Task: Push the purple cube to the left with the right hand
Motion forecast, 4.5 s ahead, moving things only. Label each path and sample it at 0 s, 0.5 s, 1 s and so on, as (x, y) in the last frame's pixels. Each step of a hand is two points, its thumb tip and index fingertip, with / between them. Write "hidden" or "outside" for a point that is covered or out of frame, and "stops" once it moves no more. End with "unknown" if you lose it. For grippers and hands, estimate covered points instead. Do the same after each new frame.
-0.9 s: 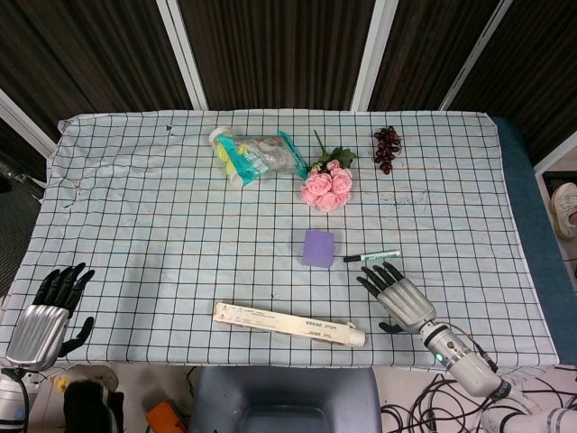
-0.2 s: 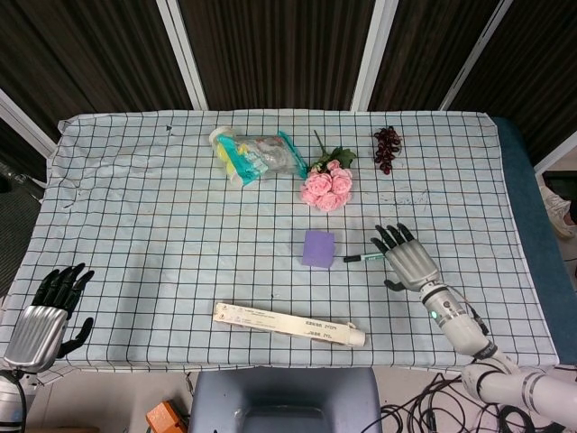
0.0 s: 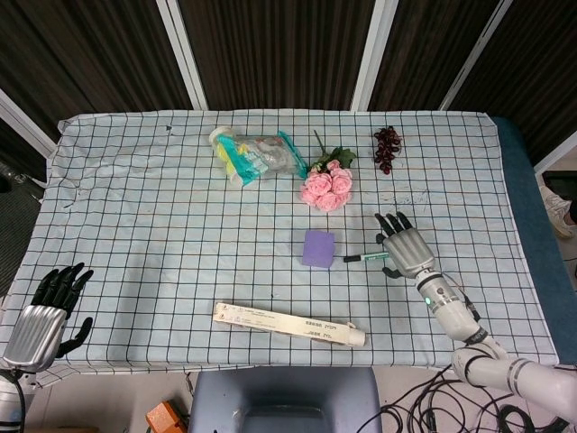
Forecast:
purple cube: (318, 249) (318, 249) (318, 249) (318, 249) (317, 248) (298, 246) (264, 245) (242, 245) stops
marker pen with black cap: (372, 256) (372, 256) (372, 259) (368, 257) (362, 257) (340, 255) (306, 254) (297, 257) (363, 260) (379, 264)
left robot hand: (90, 318)/(83, 263) (86, 318)/(78, 264) (84, 318)/(75, 263) (83, 318)/(74, 263) (83, 318)/(74, 262) (81, 319)/(72, 264) (74, 319)/(63, 264) (65, 320)/(51, 265) (73, 320)/(62, 264) (76, 318)/(65, 263)
right robot hand: (383, 269)/(378, 241) (372, 265)/(371, 245) (371, 264)/(370, 246) (367, 262)/(367, 248) (360, 262)/(358, 246) (339, 260)/(336, 243) (305, 260)/(300, 242) (295, 262)/(289, 245) (364, 265)/(358, 248) (386, 277)/(372, 243)

